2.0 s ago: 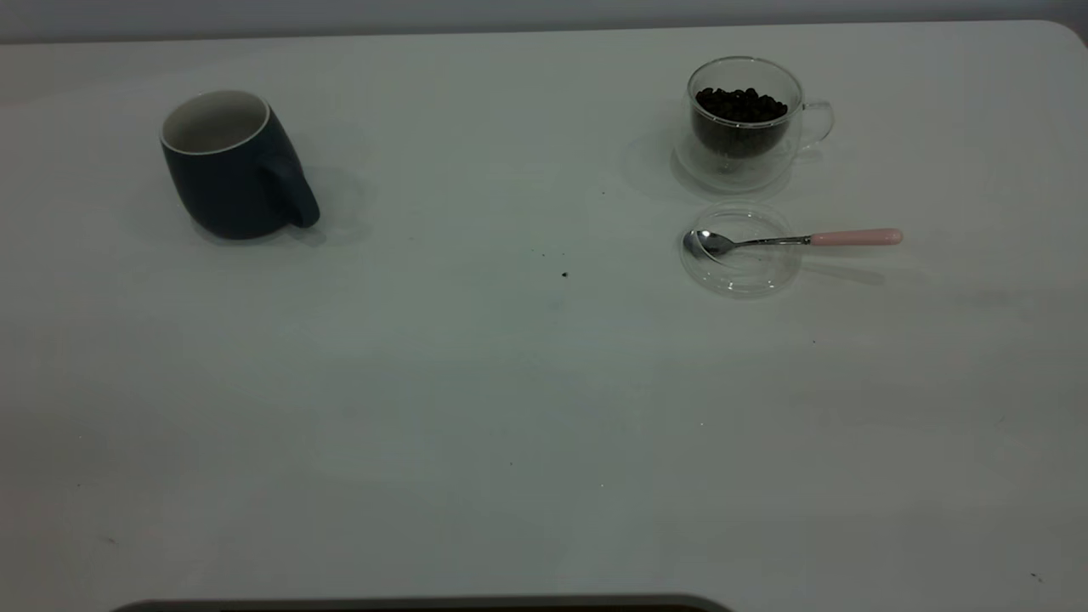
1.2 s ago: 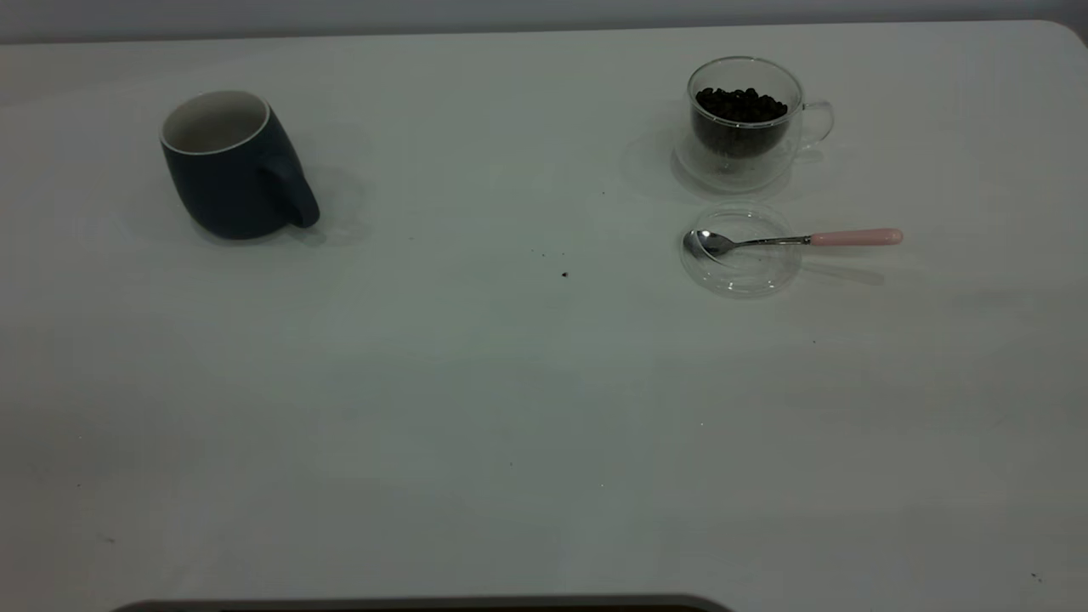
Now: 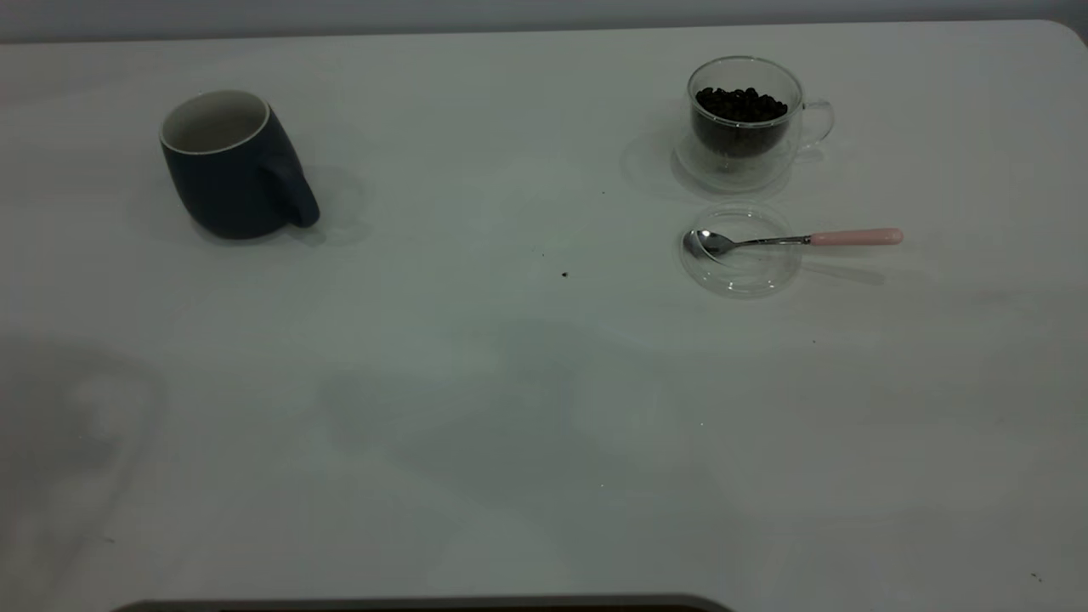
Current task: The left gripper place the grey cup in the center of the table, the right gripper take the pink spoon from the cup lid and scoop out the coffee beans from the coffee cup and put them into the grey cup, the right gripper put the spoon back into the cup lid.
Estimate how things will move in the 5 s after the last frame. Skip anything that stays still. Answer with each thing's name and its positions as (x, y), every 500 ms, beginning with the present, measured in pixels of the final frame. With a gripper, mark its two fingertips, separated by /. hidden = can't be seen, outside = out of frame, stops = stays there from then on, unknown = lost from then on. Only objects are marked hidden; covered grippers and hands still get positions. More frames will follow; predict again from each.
dark grey mug: (236, 165) (236, 165) (236, 165) (277, 161) (400, 166) (480, 171) (490, 170) stops
robot's left gripper: outside outside/(17, 20) (52, 70)/(74, 119) (158, 116)/(158, 167) (329, 120)/(319, 174) (381, 69)/(391, 127) outside outside outside outside outside

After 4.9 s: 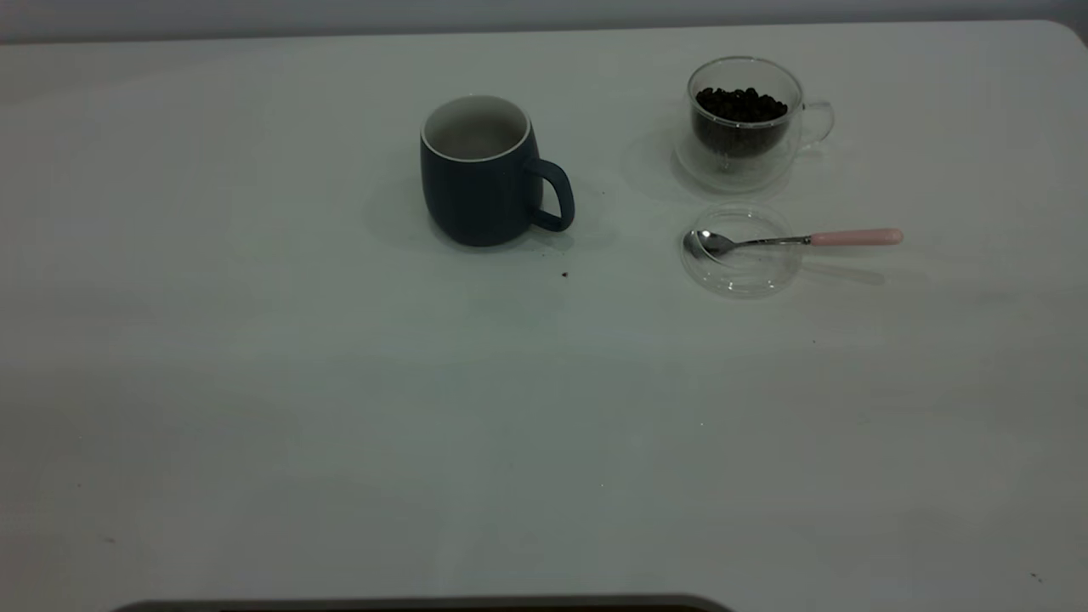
robot's right gripper: outside outside outside outside outside outside/(1080, 39) (939, 107)/(995, 161) (888, 189)/(934, 242) (851, 213)/(890, 261) (829, 208)/(862, 255) (834, 217)/(849, 237)

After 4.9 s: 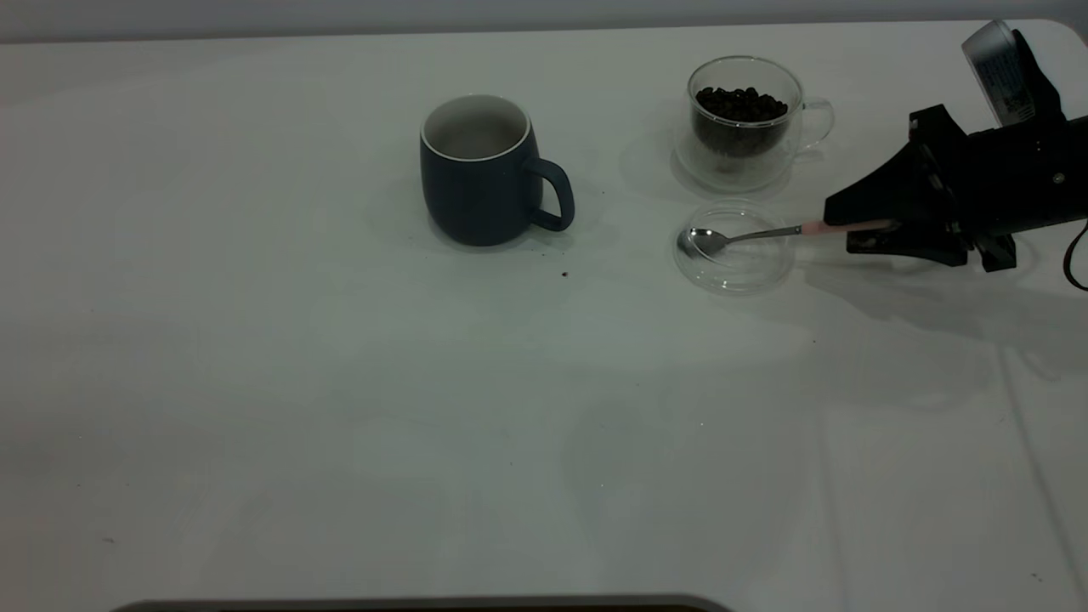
pink-handled spoon: (784, 233) (793, 214) (844, 63) (839, 71) (833, 81) (826, 91) (818, 102) (823, 93) (826, 79) (825, 66) (835, 86)
robot's right gripper: (832, 213)/(852, 240) (855, 204)/(861, 211) (913, 34)/(921, 40) (913, 44)/(922, 49) (882, 64)/(891, 69) (850, 95)/(857, 102) (854, 107)/(858, 117) (875, 91)/(878, 102) (889, 89)/(891, 100) (884, 67)/(886, 79) (897, 86)/(899, 99)

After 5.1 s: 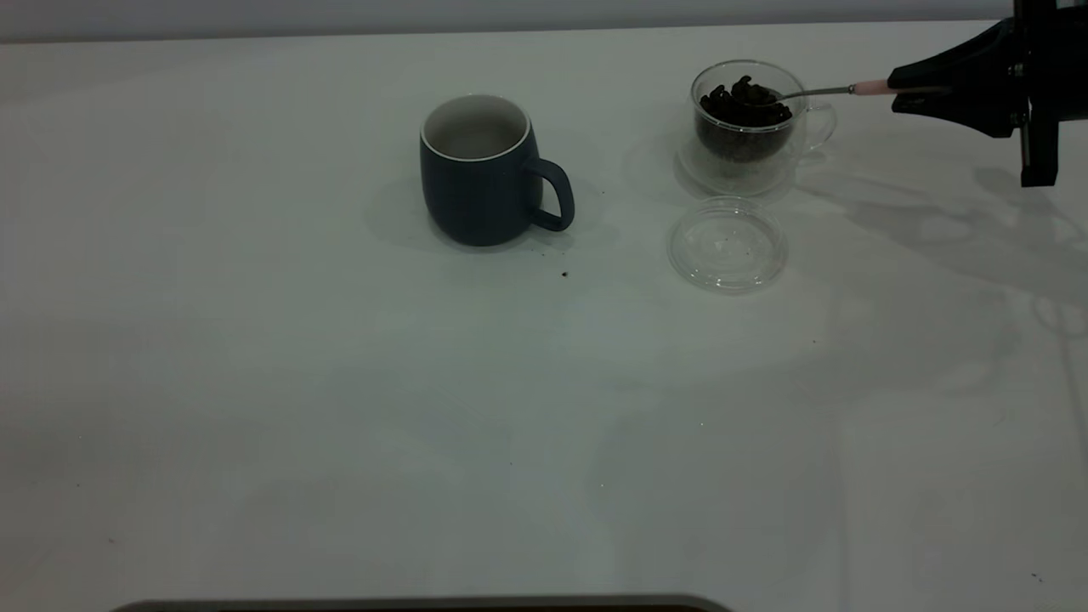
pink-handled spoon: (836, 90) (836, 90) (817, 55) (749, 60) (625, 90) (589, 91) (576, 107) (578, 81) (733, 133) (818, 210) (794, 228)
robot's right gripper: (897, 88)/(899, 101) (896, 88)/(897, 101) (893, 56)/(894, 69) (803, 51)/(804, 64) (677, 84)/(681, 96) (646, 87)/(650, 98) (625, 103)/(631, 110) (634, 83)/(640, 86) (856, 77)/(860, 89) (875, 222)/(879, 234) (854, 221)/(858, 232)

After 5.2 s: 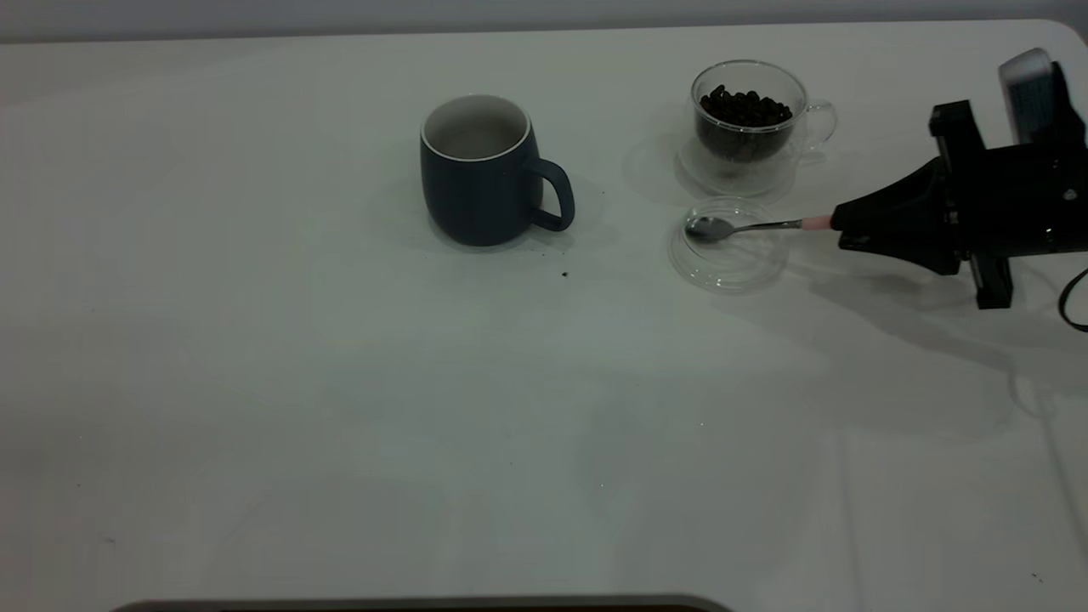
pink-handled spoon: (787, 224) (785, 230) (780, 241) stops
robot's right gripper: (840, 225)/(844, 236) (839, 230)/(843, 239) (818, 221)/(839, 260) (833, 254)/(869, 295) outside/(1059, 32) outside outside outside outside outside outside

